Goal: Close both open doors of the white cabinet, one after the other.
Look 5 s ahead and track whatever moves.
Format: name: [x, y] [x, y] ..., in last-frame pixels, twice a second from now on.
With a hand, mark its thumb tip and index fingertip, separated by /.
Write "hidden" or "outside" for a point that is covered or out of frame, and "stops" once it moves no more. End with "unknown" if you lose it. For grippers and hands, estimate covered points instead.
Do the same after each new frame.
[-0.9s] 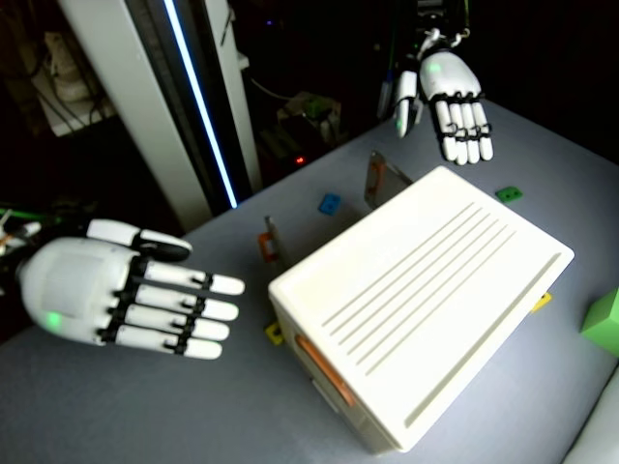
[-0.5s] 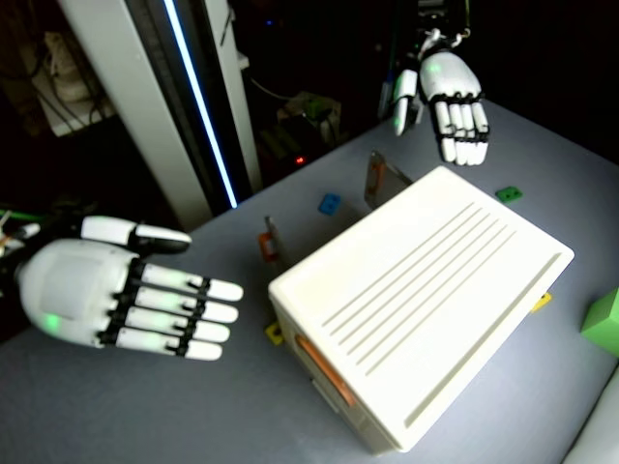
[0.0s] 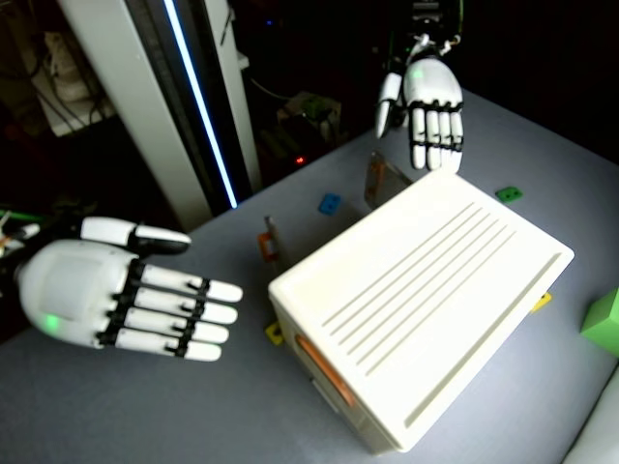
translucent cabinet door with orange handle: [390, 190] [386, 194] [381, 200] [377, 208] [376, 216] hidden hidden hidden hidden hidden hidden
translucent cabinet door with orange handle: [280, 258] [280, 258] [280, 258] [280, 258] [280, 258] [280, 258] [280, 258] [280, 258] [292, 255] [304, 254] hidden
left robot hand: [189, 241]/[241, 294] [189, 239]/[241, 294] [190, 238]/[241, 295] [191, 238]/[242, 295] [190, 239]/[241, 294] [192, 236]/[245, 289] [199, 225]/[256, 267] [206, 214]/[268, 246] [217, 207]/[280, 234] [233, 202]/[299, 225] [252, 201]/[318, 222]
right robot hand: [379, 136]/[419, 167] [365, 139]/[399, 173] [351, 141]/[381, 178] [340, 143]/[366, 183] [334, 150]/[358, 191] [337, 154]/[362, 195] [361, 147]/[396, 183] [385, 140]/[430, 172] [400, 128]/[459, 147] [398, 128]/[456, 149] [397, 128]/[455, 150]

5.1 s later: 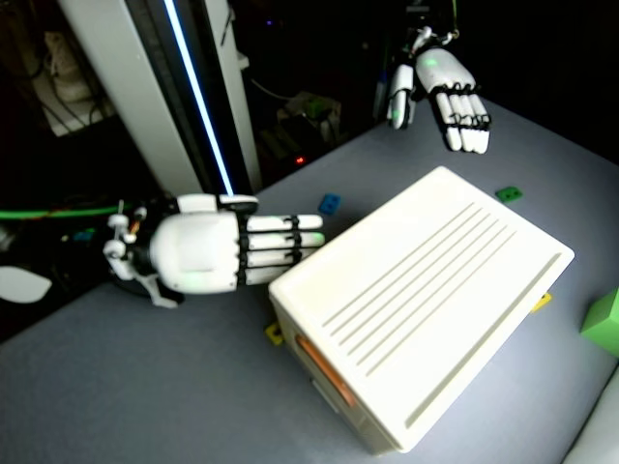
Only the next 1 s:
left robot hand: [256, 201]/[322, 221] [228, 191]/[296, 215] [181, 242]/[233, 295]

